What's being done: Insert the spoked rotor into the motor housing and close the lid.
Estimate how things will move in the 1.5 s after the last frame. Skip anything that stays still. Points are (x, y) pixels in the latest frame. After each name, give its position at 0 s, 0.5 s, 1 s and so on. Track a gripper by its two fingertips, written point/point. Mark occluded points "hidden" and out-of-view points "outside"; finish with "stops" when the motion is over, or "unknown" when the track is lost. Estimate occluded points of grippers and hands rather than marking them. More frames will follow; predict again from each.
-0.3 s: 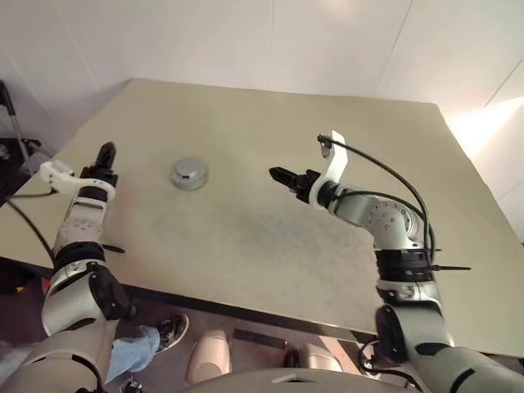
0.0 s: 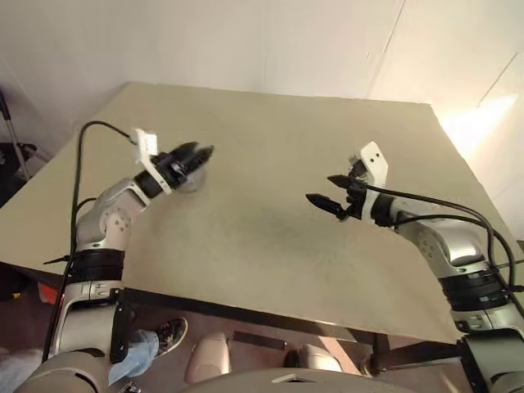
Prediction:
left gripper: (198, 142)/(214, 147) (228, 194)/(244, 205) (236, 189)/(252, 201) (241, 188)/(255, 200)

